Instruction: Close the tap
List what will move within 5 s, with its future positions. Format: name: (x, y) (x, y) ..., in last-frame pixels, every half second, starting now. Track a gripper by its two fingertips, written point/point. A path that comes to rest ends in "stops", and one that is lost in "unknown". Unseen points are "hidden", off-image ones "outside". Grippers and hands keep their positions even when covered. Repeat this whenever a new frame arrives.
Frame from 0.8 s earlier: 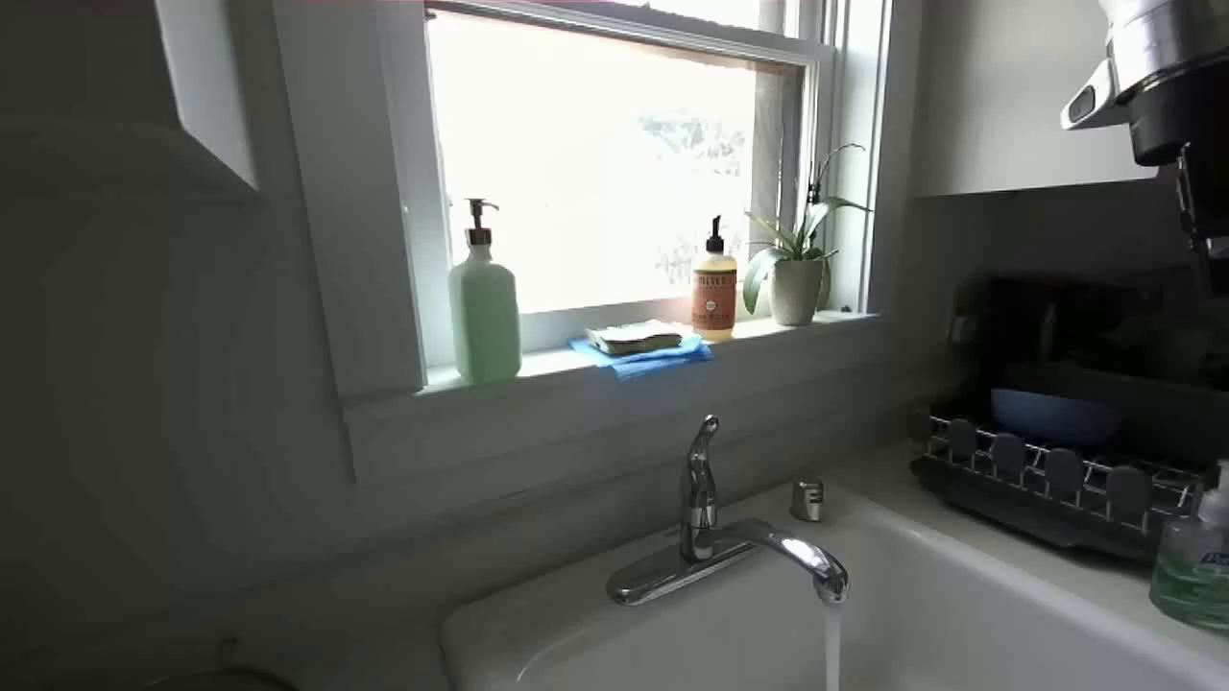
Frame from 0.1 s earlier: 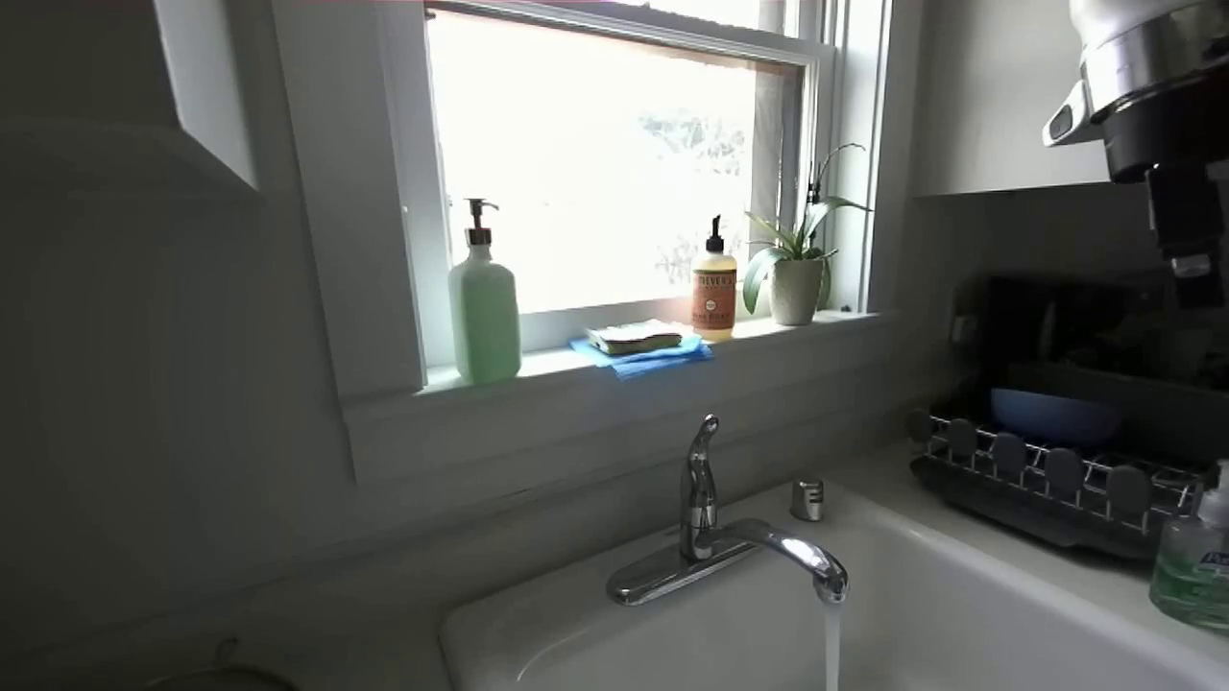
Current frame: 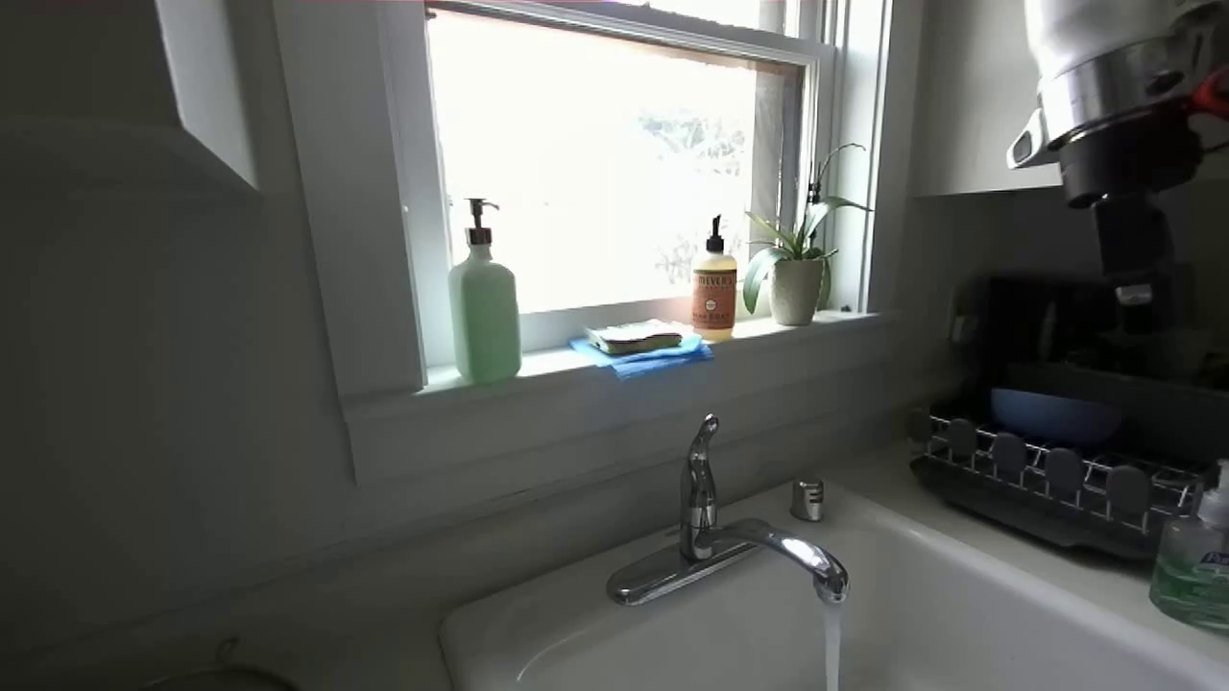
gripper: (1161, 329)/(1146, 336) (945, 374)/(921, 395) (803, 378)/(779, 392) (732, 401)/(725, 405) (698, 408)/(698, 408) (702, 428)/(702, 428) (715, 448)/(715, 448) (719, 448)/(719, 448) (796, 429)/(782, 441) (894, 404)/(871, 416) (931, 419)/(907, 420)

